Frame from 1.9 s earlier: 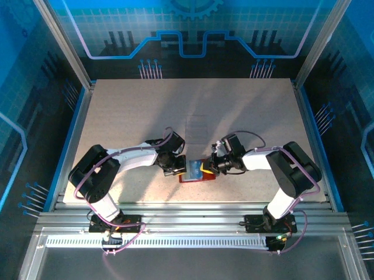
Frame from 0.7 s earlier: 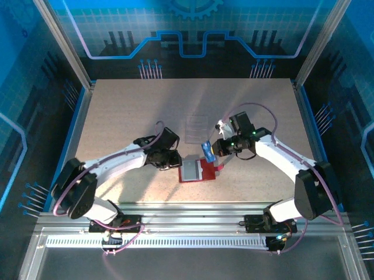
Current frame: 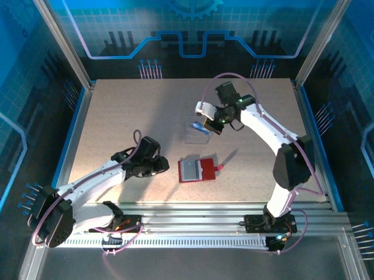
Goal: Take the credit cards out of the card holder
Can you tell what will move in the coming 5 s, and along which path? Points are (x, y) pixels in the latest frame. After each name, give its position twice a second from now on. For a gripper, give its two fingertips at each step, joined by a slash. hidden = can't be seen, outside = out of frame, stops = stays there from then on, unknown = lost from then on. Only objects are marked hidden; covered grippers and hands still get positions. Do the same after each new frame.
blue credit card: (200, 128) (198, 129) (198, 133) (198, 139) stops
robot's left gripper: (160, 169)/(166, 167) (160, 170)/(166, 167) (160, 170)/(166, 168) (160, 170)/(166, 168) (160, 170)/(165, 168) (166, 169)/(170, 166) (174, 171)/(177, 169) (178, 170)/(179, 170) stops
robot's right gripper: (205, 127)/(205, 127) (201, 128)/(201, 128) (200, 131)/(200, 131) (199, 137)/(199, 137) (197, 139)/(197, 135) (197, 133)/(199, 126) (199, 142)/(204, 139) (194, 157)/(198, 157) (190, 169)/(195, 169) (189, 172)/(195, 172) (188, 172)/(194, 172)

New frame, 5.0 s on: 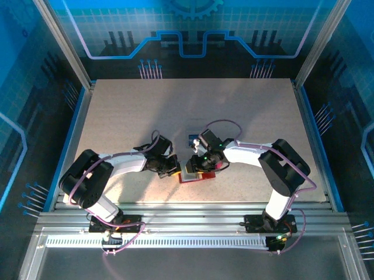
robot's left gripper: (180, 171)/(180, 171) (180, 171)/(180, 171) (179, 172)/(179, 172) (180, 165)/(184, 163) (184, 167)/(189, 164) (186, 169)/(189, 167) (187, 170)/(190, 168) (194, 166)/(198, 163) (197, 165)/(202, 162) (200, 166)/(207, 162) (201, 170)/(210, 166)
robot's right gripper: (188, 172)/(194, 172) (189, 171)/(195, 172) (192, 171)/(197, 172) (192, 171)/(197, 172) (192, 171)/(197, 172) (192, 171)/(197, 173) (202, 161)/(208, 162) (219, 163)/(227, 164) (219, 165)/(219, 165) (219, 168)/(219, 168) (219, 168)/(219, 168)

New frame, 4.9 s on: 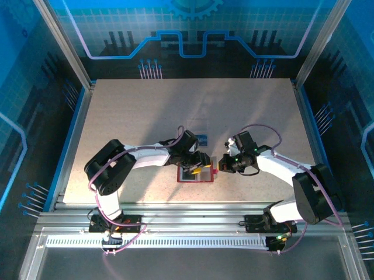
robot's left gripper: (201, 170)/(209, 166) (203, 170)/(211, 166) (197, 161)/(206, 157) (183, 162)/(191, 158) (182, 163)/(191, 160) (183, 163)/(191, 160) (183, 168)/(190, 165) (186, 170)/(189, 169) (187, 170)/(188, 170) stops
robot's right gripper: (219, 168)/(219, 168) (219, 168)/(219, 168) (218, 167)/(218, 167) (218, 167)/(218, 167) (218, 168)/(220, 168) (217, 162)/(221, 163) (207, 163)/(212, 163) (197, 168)/(202, 169) (194, 168)/(199, 169) (193, 169)/(197, 170) (192, 169)/(196, 170)

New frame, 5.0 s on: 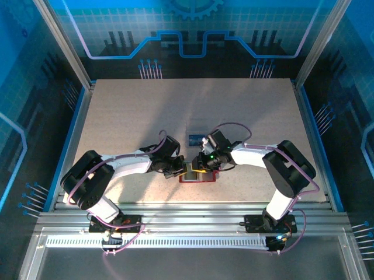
black credit card: (191, 171) (191, 171) (192, 171) (193, 171) (193, 171) (193, 171) (193, 171) (193, 171) (193, 171) (194, 170) (198, 170)
robot's right gripper: (192, 169)/(196, 170) (193, 169)/(197, 170) (194, 169)/(199, 170) (194, 167)/(199, 168) (196, 168)/(201, 170) (196, 169)/(200, 170) (196, 169)/(200, 170) (196, 170)/(200, 171) (198, 170)/(199, 171) (199, 170)/(200, 170) (205, 169)/(205, 169)

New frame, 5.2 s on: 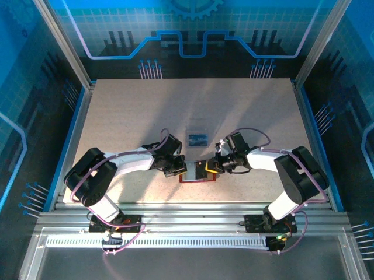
black credit card: (200, 170) (203, 171) (203, 171) (202, 169) (200, 169) (206, 160) (211, 150) (206, 146) (203, 137) (200, 128) (198, 129)
robot's left gripper: (185, 171)/(185, 171) (184, 171)/(184, 171) (184, 171)/(184, 171) (184, 172)/(184, 172) (183, 172)/(183, 172) (181, 166)/(181, 166) (172, 169)/(173, 169) (168, 169)/(169, 168) (166, 171)/(168, 171) (165, 174)/(166, 173) (164, 176)/(166, 175)
robot's right gripper: (207, 169)/(207, 169) (209, 170)/(209, 170) (209, 169)/(210, 169) (204, 168)/(206, 169) (205, 168)/(205, 168) (208, 159)/(208, 159) (213, 150)/(213, 150) (208, 144)/(208, 144) (202, 130)/(202, 130) (200, 126)/(200, 126) (200, 128)/(200, 128)

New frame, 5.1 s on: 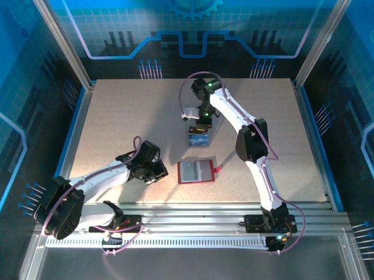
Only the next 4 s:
robot's right gripper: (199, 129)/(199, 129) (199, 129)/(199, 124) (197, 125)/(198, 118) (197, 125)/(199, 117) (197, 128)/(199, 120) (197, 133)/(198, 125) (195, 123)/(198, 115) stops

